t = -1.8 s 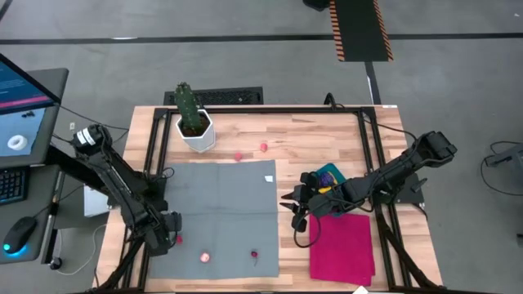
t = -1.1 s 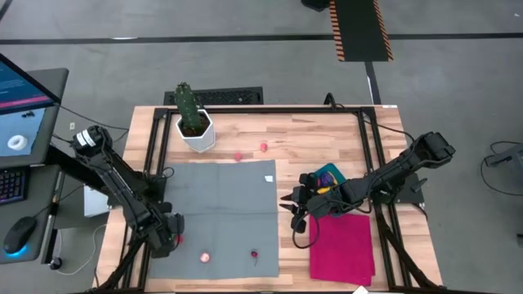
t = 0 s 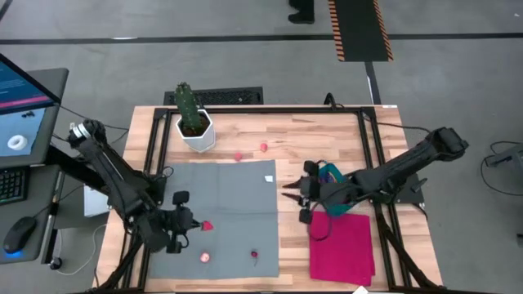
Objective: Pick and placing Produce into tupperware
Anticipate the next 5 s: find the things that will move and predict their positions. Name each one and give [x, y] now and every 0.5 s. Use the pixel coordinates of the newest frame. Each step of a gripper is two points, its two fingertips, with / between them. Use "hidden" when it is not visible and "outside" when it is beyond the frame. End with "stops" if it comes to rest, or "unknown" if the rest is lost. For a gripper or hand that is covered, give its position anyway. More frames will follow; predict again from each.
red strawberry: [207, 226] [208, 214] [214, 201] [236, 181] [259, 166] [289, 169] [311, 172] [321, 175] [325, 176] [325, 176] [325, 181]
robot's left gripper: [200, 225]/[200, 225] [203, 210]/[203, 210] [214, 202]/[214, 202] [230, 189]/[230, 189] [261, 166]/[261, 166] [293, 169]/[293, 169] [304, 177]/[304, 177] [313, 177]/[313, 177] [318, 180]/[318, 180] [316, 179]/[316, 179] [316, 187]/[316, 187]
robot's right gripper: [282, 195]/[283, 188] [323, 177]/[323, 170] [350, 177]/[348, 170] [343, 162]/[344, 157] stops

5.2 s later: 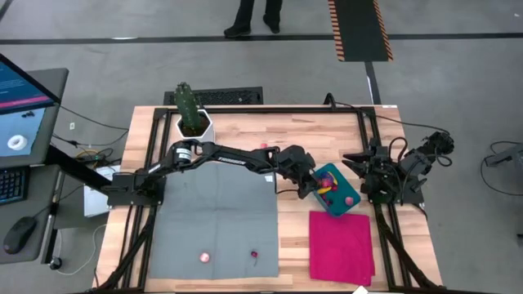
red strawberry: [325, 183] [327, 195] [327, 196] [327, 196] [327, 196] [327, 196] [327, 196] [327, 196] hidden hidden hidden
robot's left gripper: [318, 186]/[319, 187] [319, 183]/[320, 189] [315, 177]/[315, 182] [308, 167]/[308, 172] [274, 164]/[273, 170] [224, 178]/[223, 186] [199, 190]/[198, 199] [186, 178]/[185, 184] [183, 176]/[182, 182] [190, 173]/[190, 178] [195, 174]/[195, 179]
robot's right gripper: [342, 161]/[343, 155] [342, 161]/[343, 155] [342, 161]/[343, 155] [342, 161]/[343, 155] [342, 161]/[343, 155] [343, 160]/[344, 155] [344, 161]/[345, 156] [344, 168]/[344, 162] [321, 184]/[320, 178] [269, 194]/[269, 187] [254, 213]/[254, 207]

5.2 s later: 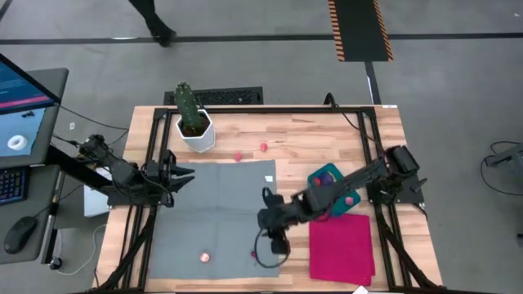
robot's right gripper: [261, 233]/[261, 227] [264, 256]/[267, 251] [254, 264]/[257, 260] [255, 263]/[259, 259] [255, 264]/[259, 261] [254, 261]/[256, 258] [255, 262]/[255, 261] [252, 262]/[255, 258] [250, 257]/[255, 252] [255, 257]/[258, 253] [258, 254]/[258, 254]

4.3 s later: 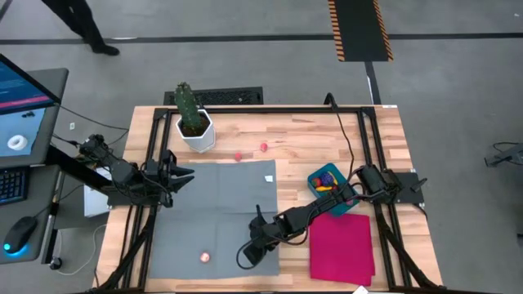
dark red cherry: hidden hidden hidden [239, 216] [257, 181] [293, 162] [312, 165] [330, 169] [342, 171] hidden hidden
robot's right gripper: [252, 254]/[256, 251] [258, 255]/[259, 253] [255, 250]/[255, 250] [244, 221]/[244, 220] [260, 185]/[260, 185] [294, 166]/[294, 166] [324, 162]/[324, 162] [342, 168]/[342, 168] [340, 181]/[340, 181] [343, 193]/[343, 193] [342, 194]/[344, 192]

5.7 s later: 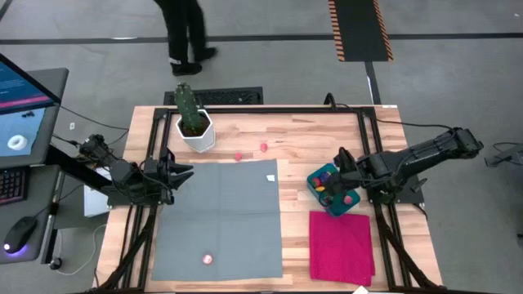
teal tupperware container: [333, 189] [333, 190] [331, 190] [326, 191] stops
robot's right gripper: [330, 178]/[339, 172] [349, 183]/[356, 179] [354, 187]/[360, 183] [353, 189]/[358, 184] [347, 184]/[352, 180] [309, 190]/[312, 186] [294, 196]/[296, 193] [291, 183]/[294, 180] [270, 174]/[273, 168] [260, 154]/[267, 144] [257, 146]/[265, 138]

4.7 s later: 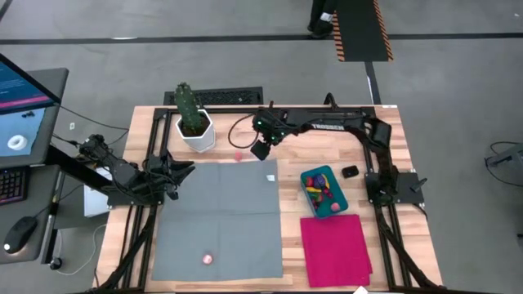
robot's left gripper: [194, 163]/[195, 167] [194, 162]/[195, 166] [194, 163]/[195, 168] [194, 165]/[195, 169] [195, 166]/[195, 170] [196, 168]/[196, 173] [196, 168]/[196, 172] [196, 170]/[197, 174] stops
robot's right gripper: [257, 149]/[265, 140] [258, 147]/[266, 141] [257, 150]/[265, 145] [259, 149]/[268, 145] [255, 151]/[265, 150] [271, 154]/[275, 144] [273, 151]/[276, 140] [247, 153]/[252, 144] [231, 163]/[237, 154] [229, 180]/[234, 168] [232, 171]/[237, 161]

